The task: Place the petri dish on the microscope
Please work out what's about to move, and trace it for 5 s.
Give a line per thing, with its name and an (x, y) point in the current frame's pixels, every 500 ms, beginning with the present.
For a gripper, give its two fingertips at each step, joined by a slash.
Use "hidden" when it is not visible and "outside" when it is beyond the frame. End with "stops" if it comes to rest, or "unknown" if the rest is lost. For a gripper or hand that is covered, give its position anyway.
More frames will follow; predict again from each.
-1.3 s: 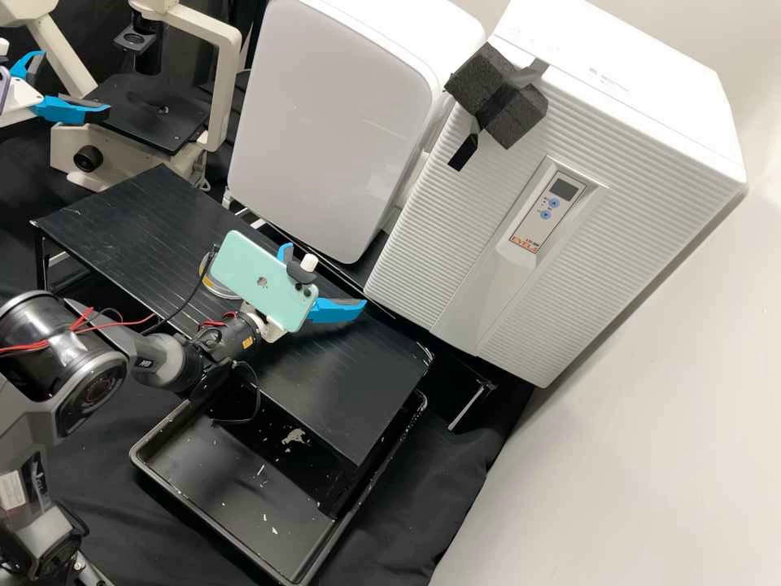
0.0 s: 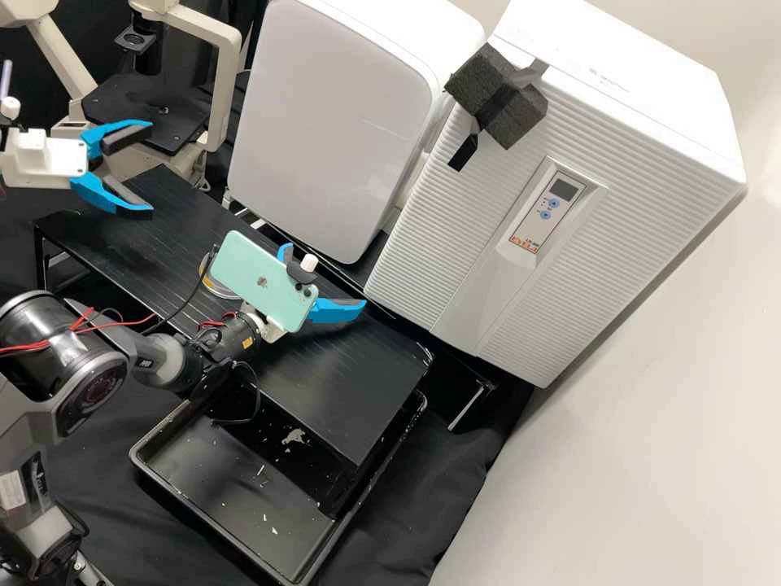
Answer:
clear petri dish: (228, 276) (228, 276) (228, 276) (228, 276) (228, 276) (229, 275) (230, 273) (231, 271) (193, 240) (158, 193) (119, 116)
left gripper: (153, 125)/(153, 209) (191, 174)/(183, 256) (223, 217)/(208, 295) (228, 234)/(213, 306) (231, 237)/(215, 308) (233, 238)/(220, 305) (235, 239)/(226, 299) (237, 240)/(232, 293) (196, 212)/(194, 260) (155, 166)/(165, 208) (106, 91)/(133, 129)

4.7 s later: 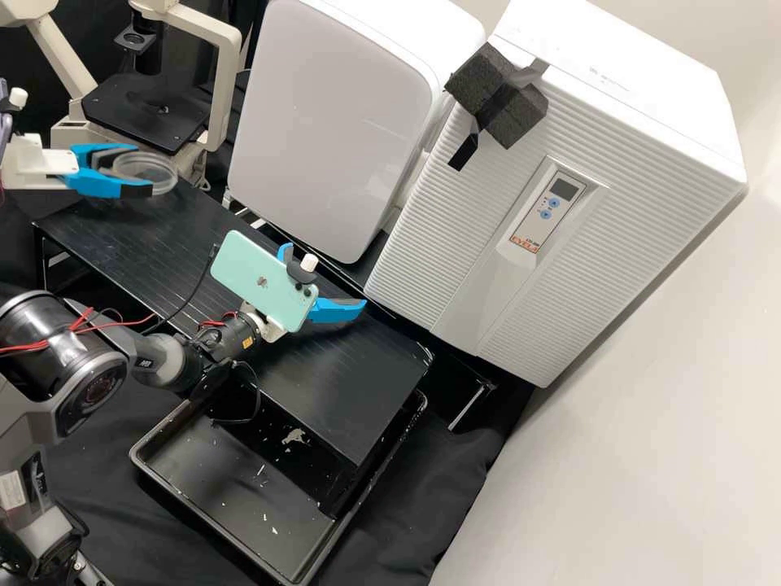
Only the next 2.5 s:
clear petri dish: (144, 173) (117, 100) (141, 113) (145, 108) stops
left gripper: (138, 148)/(154, 187) (101, 75)/(132, 113) (126, 86)/(160, 126) (129, 82)/(166, 120) (130, 79)/(170, 115) (121, 79)/(164, 117)

